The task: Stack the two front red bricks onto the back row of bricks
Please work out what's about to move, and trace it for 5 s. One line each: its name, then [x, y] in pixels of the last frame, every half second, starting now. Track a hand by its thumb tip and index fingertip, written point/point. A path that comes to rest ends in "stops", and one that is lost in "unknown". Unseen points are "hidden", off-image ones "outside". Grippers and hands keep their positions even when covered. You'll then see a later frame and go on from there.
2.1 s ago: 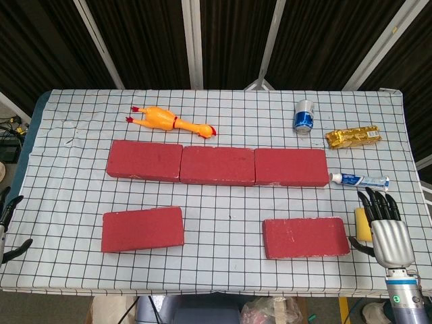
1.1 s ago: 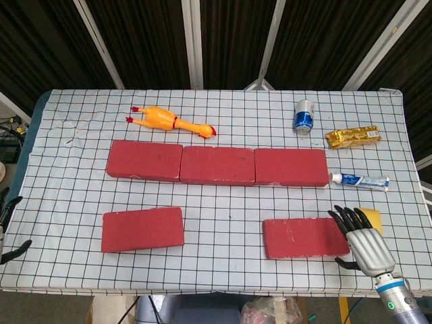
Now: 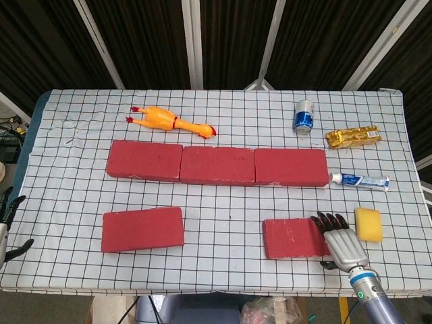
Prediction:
red brick: [306, 238] [305, 237] [304, 235] [304, 235] [304, 235] [305, 230] [311, 202] [301, 169] [273, 160] [265, 161] [259, 162]
right robot hand: [321, 263]/[311, 217] [311, 264]/[299, 218] [304, 259]/[292, 215] [302, 258]/[289, 213] [299, 256]/[285, 212] [300, 251]/[287, 209] [303, 223]/[296, 180] [291, 189]/[285, 145] [263, 178]/[257, 136] [257, 181]/[250, 139] [252, 180]/[244, 140]

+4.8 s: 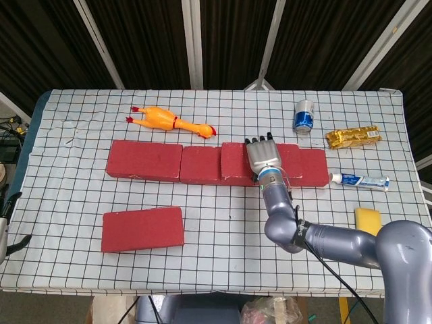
left robot hand: [30, 236]/[21, 193] [29, 235]/[19, 192] [30, 235]/[20, 192] [30, 235]/[20, 192] [30, 235]/[20, 192] [30, 235]/[20, 192] [29, 234]/[19, 192] [33, 236]/[23, 193] [37, 239]/[29, 195] [43, 238]/[34, 192] [63, 234]/[62, 186]
right robot hand: [254, 180]/[246, 140] [249, 181]/[241, 140] [248, 179]/[241, 139] [248, 179]/[241, 139] [248, 179]/[242, 140] [249, 181]/[243, 140] [251, 179]/[245, 136] [270, 178]/[266, 131] [321, 191]/[325, 140] [353, 220]/[360, 170] [356, 242]/[365, 194]

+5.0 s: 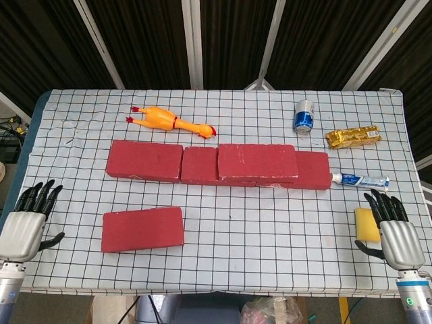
red brick: [143, 229] [143, 229] [143, 229] [143, 229] [143, 229] [143, 229] [143, 229] [143, 227] [142, 219] [148, 197] [151, 173]
left robot hand: [63, 234]/[62, 186] [91, 244]/[102, 195] [109, 252]/[124, 205] [121, 252]/[136, 205] [130, 252]/[146, 206] [133, 253]/[149, 208] [131, 251]/[145, 207] [131, 249]/[145, 205] [132, 242]/[144, 196] [135, 220]/[149, 176] [137, 194]/[155, 152]
right robot hand: [356, 242]/[365, 194] [354, 243]/[363, 195] [355, 242]/[364, 194] [357, 241]/[367, 193] [359, 240]/[370, 193] [361, 240]/[372, 192] stops

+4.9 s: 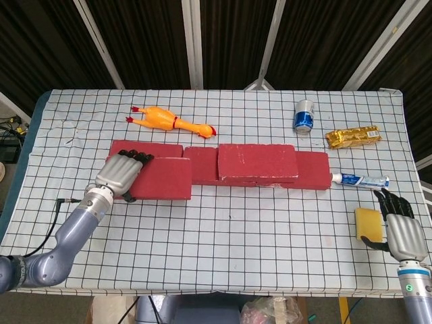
red brick: [149, 178] [159, 154] [166, 151] [167, 150] [172, 153] [175, 155] [177, 158] stops
left robot hand: [135, 200]/[153, 157] [146, 173]/[161, 132] [156, 168]/[169, 129] [156, 167]/[173, 130] [160, 170]/[178, 132] [163, 171]/[181, 135] [165, 173]/[183, 137] [166, 173]/[184, 138] stops
right robot hand: [362, 237]/[375, 191] [361, 237]/[373, 192] [363, 236]/[377, 190] [365, 235]/[379, 190] [365, 234]/[380, 190] [366, 234]/[381, 190] stops

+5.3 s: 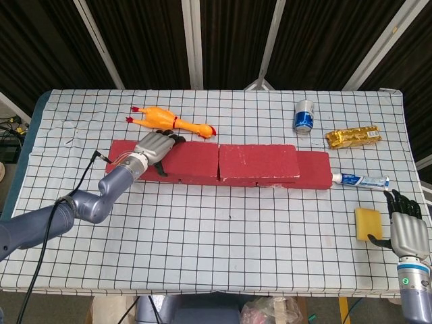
left robot hand: [167, 176]/[185, 140] [167, 175]/[186, 140] [167, 174]/[186, 139] [166, 174]/[185, 137] [154, 174]/[173, 134] [121, 179]/[136, 141] [114, 189]/[130, 154] [117, 194]/[134, 160] [122, 196]/[138, 162] stops

